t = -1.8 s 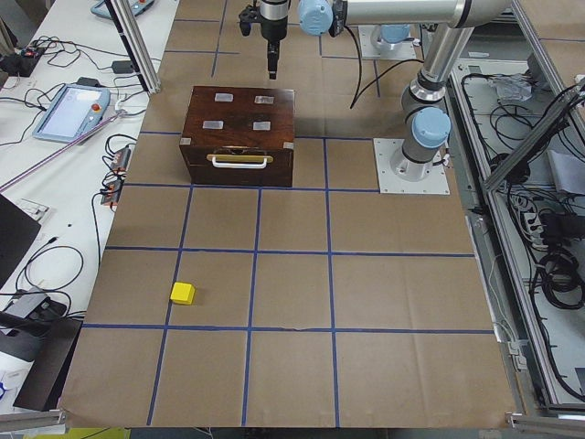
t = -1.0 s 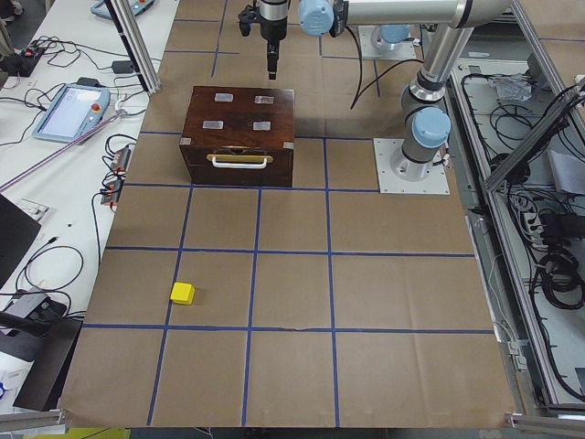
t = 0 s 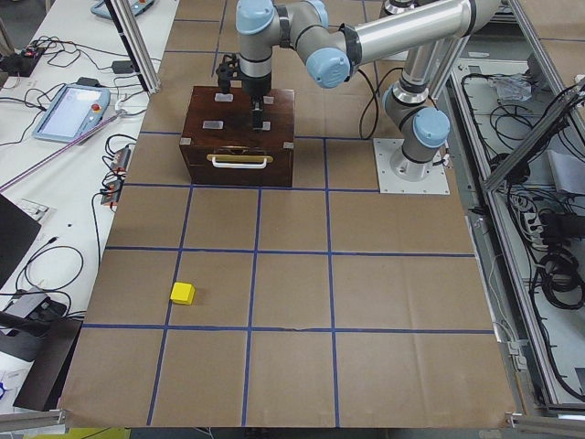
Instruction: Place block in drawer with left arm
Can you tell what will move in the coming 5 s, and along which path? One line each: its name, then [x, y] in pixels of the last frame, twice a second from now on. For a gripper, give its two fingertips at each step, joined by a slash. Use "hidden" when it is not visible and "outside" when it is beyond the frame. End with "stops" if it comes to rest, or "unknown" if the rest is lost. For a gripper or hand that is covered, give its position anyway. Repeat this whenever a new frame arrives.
wooden drawer with white handle: [239, 143] [239, 143] [239, 143] [239, 143] [239, 143] [239, 143] [239, 143] [239, 144] [239, 145] [239, 149] [238, 154]
robot's left gripper: [258, 131]/[258, 109] [242, 164]/[241, 138] [235, 166]/[234, 139] [232, 172]/[233, 144] [234, 180]/[236, 153] [236, 184]/[237, 157] [237, 187]/[239, 161] [237, 190]/[239, 164] [236, 192]/[238, 166] [234, 197]/[236, 171] [235, 205]/[237, 179]

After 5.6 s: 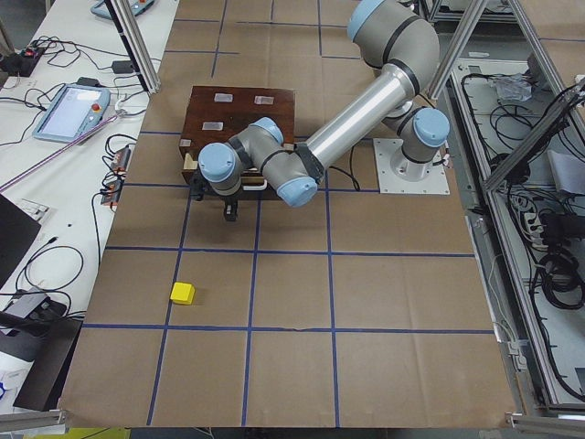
wooden drawer with white handle: [238, 161] [238, 168] [237, 172] [237, 177] stops
robot's left gripper: [235, 214]/[237, 187] [237, 224]/[240, 196] [236, 228]/[240, 201] [237, 237]/[242, 209] [235, 245]/[240, 217] [225, 247]/[232, 218] [200, 269]/[208, 239] [179, 294]/[188, 263] [181, 305]/[188, 274] [186, 308]/[193, 279] [188, 308]/[193, 281]

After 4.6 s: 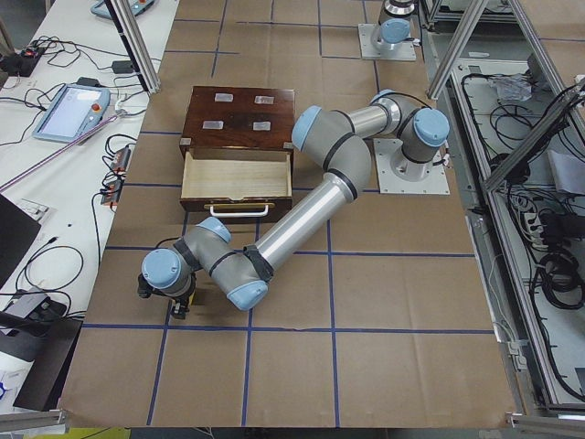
yellow block: [183, 294] [183, 294] [182, 294] [181, 293] [179, 288] [194, 273] [207, 247] [218, 206] [230, 164] [236, 160] [240, 163]
robot's left gripper: [187, 309]/[193, 280] [188, 307]/[193, 282] [187, 304]/[191, 284] [186, 302]/[189, 285] [185, 294]/[189, 276] [196, 288]/[199, 269] [220, 258]/[222, 239] [238, 215]/[238, 198] [237, 172]/[237, 157] [245, 164]/[245, 150] [246, 169]/[246, 155]

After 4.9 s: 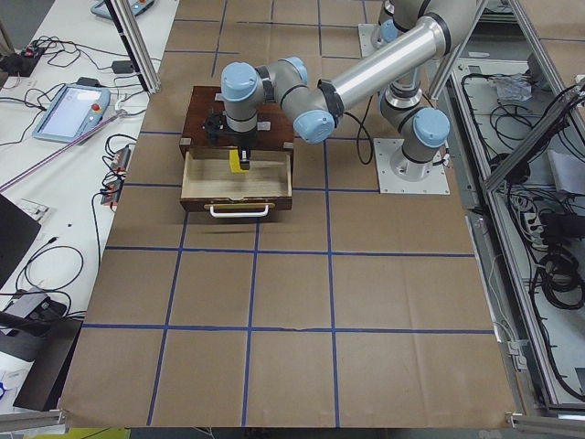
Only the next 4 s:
yellow block: [239, 161] [244, 169] [249, 177] stops
robot's left gripper: [246, 168]/[245, 154] [248, 171]/[248, 157] [243, 171]/[242, 147] [248, 163]/[246, 139] [255, 134]/[251, 111] [268, 99]/[265, 79] [276, 84]/[274, 65] stops

